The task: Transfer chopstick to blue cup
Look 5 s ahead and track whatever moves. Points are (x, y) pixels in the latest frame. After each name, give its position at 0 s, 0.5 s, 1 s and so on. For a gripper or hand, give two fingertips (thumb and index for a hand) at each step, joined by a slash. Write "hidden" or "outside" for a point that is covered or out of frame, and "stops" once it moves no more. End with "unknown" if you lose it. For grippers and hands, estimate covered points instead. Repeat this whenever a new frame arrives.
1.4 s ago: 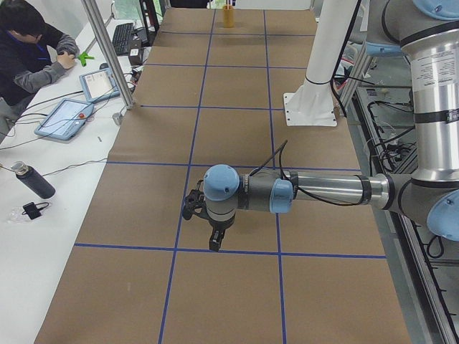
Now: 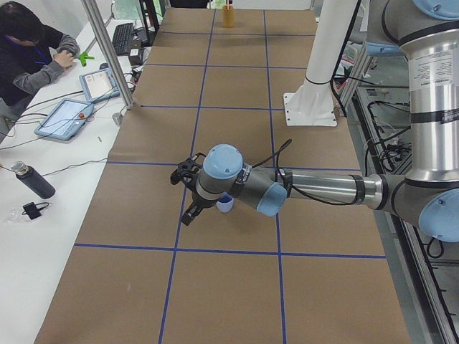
hand on the left: (70, 54)/(75, 60) (70, 54)/(75, 60) (70, 54)/(75, 60) (70, 54)/(75, 60) (65, 56)/(69, 62) (59, 58)/(64, 65) (50, 61)/(54, 67) (19, 67)/(24, 72) outside outside outside
hand on the right: (65, 52)/(70, 56) (65, 52)/(70, 56) (65, 52)/(70, 56) (65, 52)/(70, 56) (58, 54)/(60, 58) (52, 57)/(50, 61) (43, 59)/(38, 64) (20, 62)/(22, 69) outside outside outside
robot's left gripper: (186, 220)/(203, 201) (189, 216)/(204, 194) (201, 226)/(209, 203) (214, 208)/(220, 188) (216, 204)/(223, 186) (219, 208)/(227, 191) (219, 217)/(226, 201) (220, 208)/(221, 206) (221, 171)/(221, 170) (218, 120)/(219, 119) (228, 95)/(229, 95)

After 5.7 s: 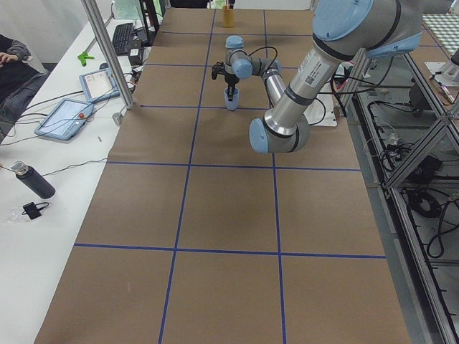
hand on the left: (12, 55)/(17, 58) (6, 60)/(10, 63) (2, 63)/(5, 67) (2, 63)/(5, 67) (2, 63)/(4, 68) (2, 64)/(5, 69) (2, 65)/(5, 69) (2, 67)/(6, 70) (3, 65)/(6, 69) (4, 64)/(7, 68) (10, 67)/(14, 71)
robot's left gripper: (230, 102)/(231, 101) (225, 95)/(228, 87) (204, 110)/(213, 98) (181, 152)/(197, 140) (177, 185)/(195, 172) (176, 198)/(195, 184) stops
robot's right gripper: (232, 11)/(231, 4) (230, 8)/(230, 2) outside outside outside outside outside outside stops

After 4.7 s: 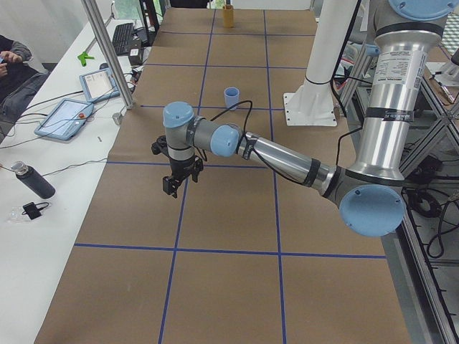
pink chopstick: (228, 11) (228, 11) (228, 11) (228, 11) hidden hidden hidden hidden (219, 9) (217, 24) (218, 41)
hand on the left: (4, 64)/(7, 68) (16, 70)/(20, 74) (28, 76)/(32, 79) (39, 82)/(44, 85) (57, 74)/(63, 75) (76, 64)/(82, 64) (87, 59)/(93, 58) stops
hand on the right: (5, 53)/(2, 58) (16, 60)/(14, 65) (27, 66)/(26, 72) (39, 73)/(38, 79) outside outside outside outside outside outside outside
robot's left gripper: (175, 197)/(194, 183) (175, 197)/(194, 183) (175, 197)/(194, 183) (175, 197)/(194, 183) (175, 198)/(194, 184) (176, 199)/(195, 184) (170, 212)/(186, 194) (183, 237)/(191, 212) (193, 248)/(200, 221) (200, 250)/(206, 223) (202, 252)/(208, 224)
robot's right gripper: (222, 0)/outside (221, 0)/outside outside outside outside outside outside outside outside (206, 8)/(207, 8) (211, 29)/(212, 28)

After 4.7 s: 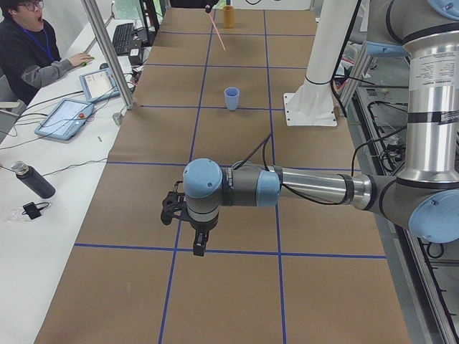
pink chopstick: (217, 32) (220, 50) (223, 69) (225, 80) (226, 84) (226, 86) stops
robot's left gripper: (201, 251)/(207, 223) (202, 252)/(208, 225) (203, 253)/(208, 226) (204, 254)/(210, 227) (206, 255)/(211, 228) (207, 256)/(212, 228) (216, 263)/(220, 235) (224, 265)/(227, 237) (222, 263)/(225, 235) (220, 257)/(224, 230) (219, 256)/(224, 228)
robot's right gripper: (208, 18)/(209, 17) (211, 39)/(212, 39) (213, 55)/(214, 54) (217, 66)/(218, 65) (218, 73)/(223, 68) (210, 64)/(219, 56) (195, 42)/(201, 34) (199, 19)/(200, 11) (218, 7)/outside (236, 6)/outside (240, 9)/(240, 2)

